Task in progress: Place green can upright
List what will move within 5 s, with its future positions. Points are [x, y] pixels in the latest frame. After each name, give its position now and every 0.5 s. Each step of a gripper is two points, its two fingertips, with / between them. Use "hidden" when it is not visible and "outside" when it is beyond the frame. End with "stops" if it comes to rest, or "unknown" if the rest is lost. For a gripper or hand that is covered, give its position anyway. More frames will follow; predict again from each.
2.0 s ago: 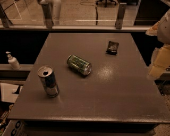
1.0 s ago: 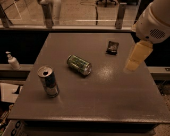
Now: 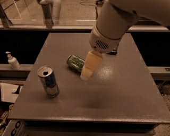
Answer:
green can: [79, 65] [79, 65] [79, 65] [79, 65] [79, 65] [79, 65] [79, 66] [81, 63] [82, 57] [80, 55] [77, 53]
robot gripper with yellow fingers: [84, 79]/[95, 36] [71, 84]/[83, 42] [72, 82]/[84, 43] [69, 80]/[82, 44] [64, 80]/[77, 45] [64, 78]/[76, 50] [72, 73]/[79, 61] [74, 69]/[80, 57] [73, 61]/[80, 50] [71, 57]/[77, 47] [69, 54]/[75, 43]

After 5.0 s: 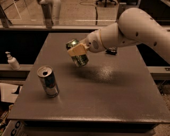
green can: [77, 53] [76, 49] [75, 46] [76, 46] [76, 46] [81, 49] [86, 54] [90, 59] [92, 61] stops
robot gripper with yellow fingers: [69, 54]/[75, 43] [68, 49]/[74, 39] [68, 46]/[75, 37] [69, 47]/[76, 37] [69, 47]/[76, 37] [75, 51]/[81, 40] [80, 56]/[87, 45] [85, 61]/[91, 50] [86, 64]/[92, 52] [87, 64]/[93, 53] [89, 68]/[95, 51]

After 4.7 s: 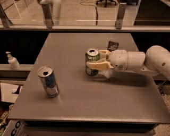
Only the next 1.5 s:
robot gripper with yellow fingers: [87, 64]/[93, 53] [90, 69]/[96, 50] [93, 74]/[99, 48] [103, 71]/[106, 45]

